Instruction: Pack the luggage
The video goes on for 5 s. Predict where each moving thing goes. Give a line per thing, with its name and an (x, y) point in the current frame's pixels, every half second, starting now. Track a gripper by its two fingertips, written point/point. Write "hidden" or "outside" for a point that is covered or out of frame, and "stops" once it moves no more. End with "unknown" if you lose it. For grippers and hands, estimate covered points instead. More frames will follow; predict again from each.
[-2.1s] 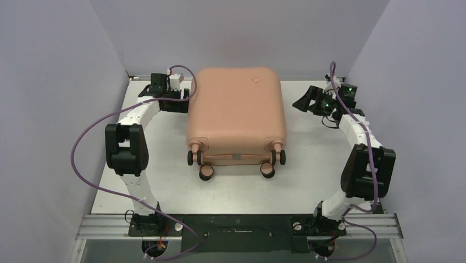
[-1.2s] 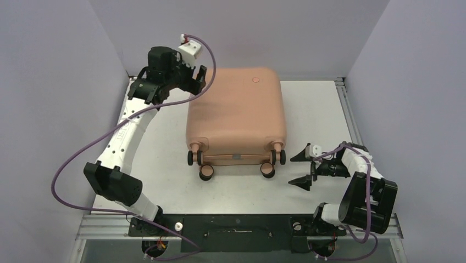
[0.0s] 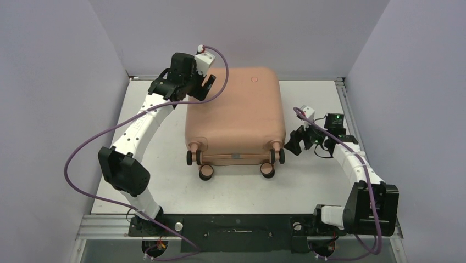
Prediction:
peach hard-shell wheeled suitcase: (235, 118) (235, 118) (234, 118) (234, 116) (238, 108) (238, 105) stops
robot's left gripper: (188, 81)/(205, 91) (195, 80)/(212, 93) (222, 115)/(229, 133) (232, 122)/(237, 139) (244, 113)/(253, 127) (242, 103)/(251, 115) (220, 87)/(232, 98) (217, 87)/(230, 96) (202, 58)/(216, 60) (241, 64)/(251, 67) (238, 74)/(249, 78)
robot's right gripper: (284, 146)/(296, 134) (288, 149)/(299, 134) (280, 147)/(291, 136) (289, 139)/(302, 129) (283, 163)/(291, 147) (283, 143)/(297, 130) (284, 135)/(290, 130) (286, 131)/(287, 130) (292, 127)/(293, 126) (290, 130)/(297, 124) (284, 136)/(292, 128)

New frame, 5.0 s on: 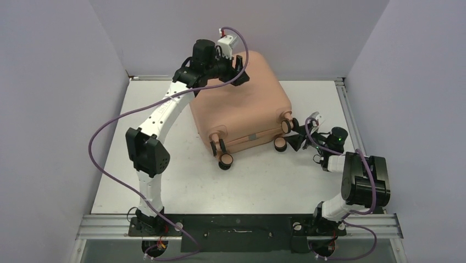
peach hard-shell wheeled suitcase: (239, 103) (238, 102) (238, 102) (237, 101) (236, 99) (234, 99) (230, 95) (231, 96) (218, 98) (209, 99) (209, 98)
robot's left gripper: (239, 74)/(249, 78) (238, 80)/(247, 87) (243, 124)/(247, 131) (235, 136)/(236, 138) (233, 138)/(233, 139) (231, 141)/(231, 142) (220, 149)/(220, 150) (192, 157)/(192, 158) (170, 122)/(171, 123) (193, 137)/(194, 138) (173, 144)/(174, 145)
robot's right gripper: (284, 137)/(292, 128) (284, 128)/(286, 127) (286, 126)/(286, 126) (289, 122)/(290, 122) (292, 118)/(293, 118) (291, 112)/(292, 112) (284, 103)/(285, 103) (283, 101)/(284, 101) (273, 115)/(274, 114) (257, 124)/(258, 123) (260, 109)/(261, 108)

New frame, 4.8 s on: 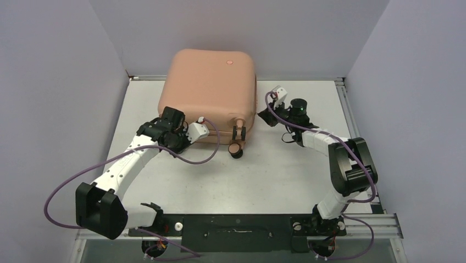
robot's left gripper: (181, 150)/(181, 151) (170, 142)/(170, 142) (173, 143)/(173, 143) (182, 125)/(184, 127) (185, 117)/(187, 119) (183, 122)/(185, 124) (180, 120)/(182, 122) (175, 118)/(177, 120) (199, 100)/(201, 102) (237, 99)/(239, 101) (207, 81)/(209, 81)
robot's right gripper: (260, 113)/(261, 112) (258, 98)/(260, 97) (257, 90)/(260, 88) (275, 84)/(287, 77) (247, 115)/(253, 106) (246, 122)/(250, 116) (232, 133)/(233, 130) (206, 177)/(206, 175) (248, 134)/(251, 123) (259, 123)/(267, 112) (248, 113)/(255, 103)

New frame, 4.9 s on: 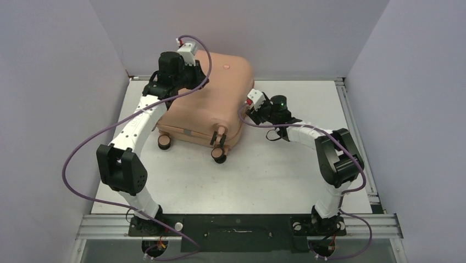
robot's left gripper: (207, 80)/(209, 80) (208, 83)/(211, 84) (207, 89)/(209, 89) (203, 90)/(205, 91) (202, 91)/(204, 91) (203, 91)/(204, 92) (199, 91)/(205, 93) (148, 74)/(167, 72) (160, 77)/(175, 69) (153, 84)/(169, 78) (148, 106)/(171, 108)
robot's right gripper: (249, 114)/(256, 104) (247, 112)/(252, 105) (251, 108)/(252, 107) (253, 105)/(254, 104) (255, 97)/(256, 96) (258, 88)/(259, 87) (255, 82)/(257, 81) (270, 63)/(286, 64) (261, 55)/(267, 61) (253, 95)/(255, 101) (260, 105)/(271, 102)

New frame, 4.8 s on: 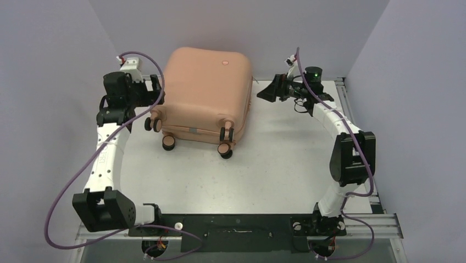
peach hard-shell wheeled suitcase: (202, 98) (202, 98) (202, 98) (198, 100) (184, 113) (177, 116) (177, 116) (177, 116) (177, 116) (185, 119) (201, 125)
robot's left gripper: (141, 93)/(164, 92) (147, 114)/(166, 117) (152, 114)/(157, 114) (150, 116)/(155, 116) (128, 137)/(133, 138) (111, 121)/(138, 126) (116, 89)/(140, 90) (102, 65)/(124, 63) (109, 62)/(127, 63) (119, 58)/(135, 61) (172, 52)/(185, 58)
robot's right gripper: (258, 95)/(267, 92) (266, 114)/(278, 107) (270, 115)/(282, 108) (270, 116)/(283, 108) (271, 109)/(284, 101) (265, 106)/(278, 98) (267, 107)/(282, 102) (267, 106)/(282, 101) (266, 109)/(281, 103) (268, 108)/(283, 101) (281, 104)/(297, 96)

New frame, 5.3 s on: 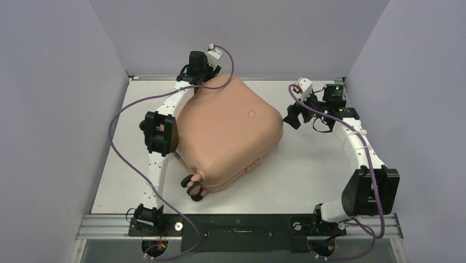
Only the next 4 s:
robot's left gripper: (199, 69)/(211, 77) (160, 57)/(180, 62) (187, 87)/(205, 100) (197, 95)/(212, 112) (200, 102)/(214, 118) (217, 120)/(223, 136) (218, 141)/(220, 152) (218, 138)/(220, 149) (169, 73)/(185, 78)
robot's right gripper: (283, 120)/(295, 105) (284, 149)/(290, 130) (283, 132)/(296, 117) (272, 150)/(283, 134) (271, 141)/(274, 137) (275, 139)/(276, 138) (281, 129)/(282, 128) (280, 115)/(282, 114) (288, 105)/(301, 99)

